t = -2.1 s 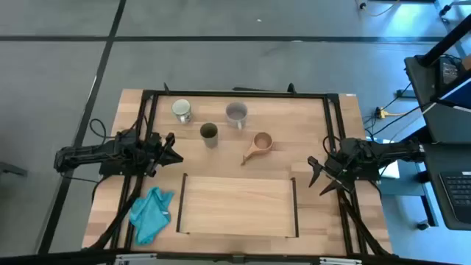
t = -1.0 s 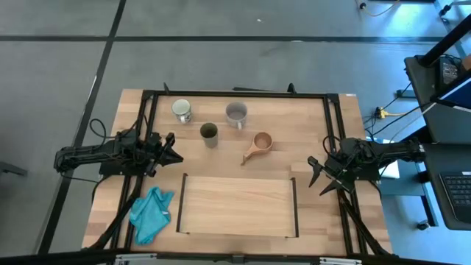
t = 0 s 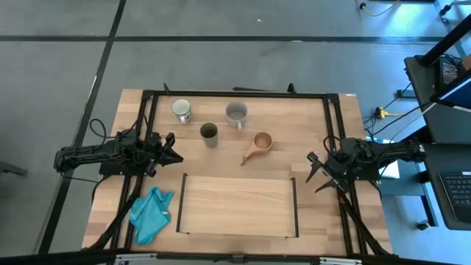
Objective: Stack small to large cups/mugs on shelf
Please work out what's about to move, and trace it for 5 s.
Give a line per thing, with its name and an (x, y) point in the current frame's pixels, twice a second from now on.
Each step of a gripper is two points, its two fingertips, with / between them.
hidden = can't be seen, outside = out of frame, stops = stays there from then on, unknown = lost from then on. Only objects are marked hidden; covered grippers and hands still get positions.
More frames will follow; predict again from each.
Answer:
robot's right gripper: (314, 191)/(306, 183) (318, 180)/(312, 169) (340, 161)/(334, 148) (328, 127)/(322, 120) (336, 101)/(333, 100) (335, 101)/(333, 99) (336, 101)/(333, 100) (325, 105)/(323, 104) (302, 110)/(309, 109) (286, 125)/(294, 123) (273, 136)/(282, 135)

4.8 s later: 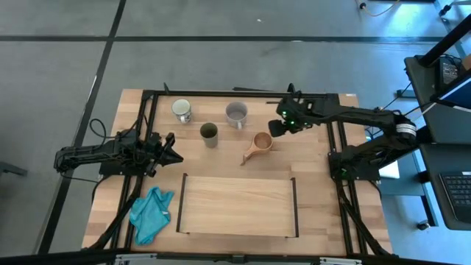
wooden cup with long handle: (259, 146) (259, 146) (259, 146) (259, 146) (261, 146) (263, 143) (267, 142) (270, 162) (267, 189) (274, 206) (284, 212)
robot's right gripper: (276, 132)/(284, 130) (271, 141)/(279, 140) (267, 146)/(275, 145) (265, 148)/(273, 147) (272, 143)/(274, 143) (273, 141)/(274, 141) (272, 130)/(272, 129) (276, 152)/(277, 151) (279, 178)/(280, 178) (286, 196)/(288, 195) (289, 196)/(289, 195)

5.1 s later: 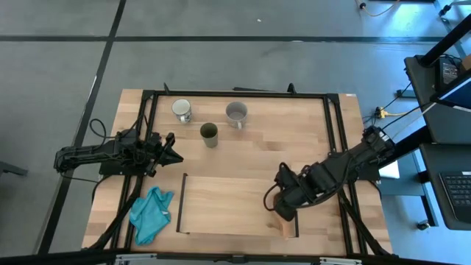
wooden cup with long handle: (286, 213) (282, 211) (279, 206) (278, 204) stops
robot's left gripper: (183, 160)/(182, 161) (183, 160)/(182, 161) (183, 160)/(182, 161) (183, 160)/(182, 161) (183, 160)/(182, 161) (183, 160)/(182, 161) (183, 160)/(182, 161) (183, 158)/(183, 160) (179, 150)/(178, 151) (153, 135)/(151, 135) (147, 126)/(146, 127)
robot's right gripper: (289, 196)/(290, 195) (285, 196)/(286, 194) (285, 193)/(288, 190) (281, 189)/(285, 184) (281, 191)/(285, 185) (279, 188)/(281, 184) (279, 188)/(284, 181) (271, 183)/(276, 175) (252, 161)/(257, 154) (241, 136)/(246, 131) (233, 106)/(237, 104)

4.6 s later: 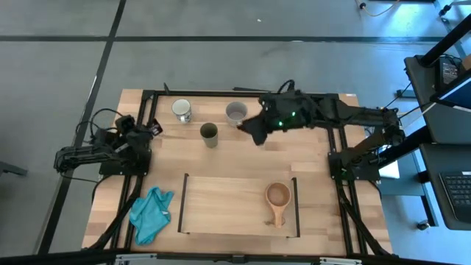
robot's left gripper: (148, 132)/(147, 133) (147, 120)/(146, 121) (146, 102)/(145, 102) (164, 109)/(164, 110) (162, 113)/(162, 114) stops
robot's right gripper: (237, 126)/(241, 122) (230, 105)/(235, 104) (243, 97)/(248, 95) (248, 100)/(254, 98) (248, 106)/(254, 103) (240, 103)/(247, 100) (242, 108)/(248, 105) (244, 107)/(250, 104) (241, 108)/(248, 106) (242, 110)/(247, 108) (243, 110)/(246, 109)

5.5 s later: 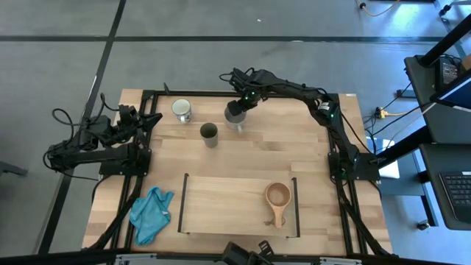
large gray mug: (235, 118) (240, 121) (239, 120) (241, 134) (238, 153) (239, 169) (243, 184) (247, 199) (249, 205) stops
robot's left gripper: (162, 115)/(163, 115) (162, 115)/(163, 115) (162, 115)/(163, 115) (163, 115)/(163, 116) (164, 119)/(165, 120) (165, 120)/(165, 121) stops
robot's right gripper: (243, 110)/(244, 110) (249, 113)/(249, 113) (247, 112)/(247, 112) (251, 125)/(251, 125) (250, 145)/(250, 145) (252, 164)/(252, 164) (255, 180)/(255, 180) (261, 195)/(261, 195) (264, 202)/(264, 201) stops

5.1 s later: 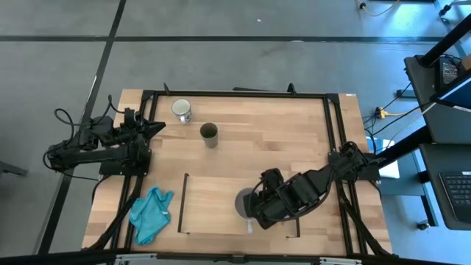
robot's right gripper: (262, 199)/(263, 199) (264, 200)/(265, 200) (261, 200)/(267, 199) (257, 196)/(263, 195) (254, 185)/(260, 183) (250, 155)/(256, 152) (237, 140)/(242, 137) (233, 137)/(238, 134) (230, 134)/(235, 131) (230, 135)/(234, 132) (230, 129)/(234, 126)

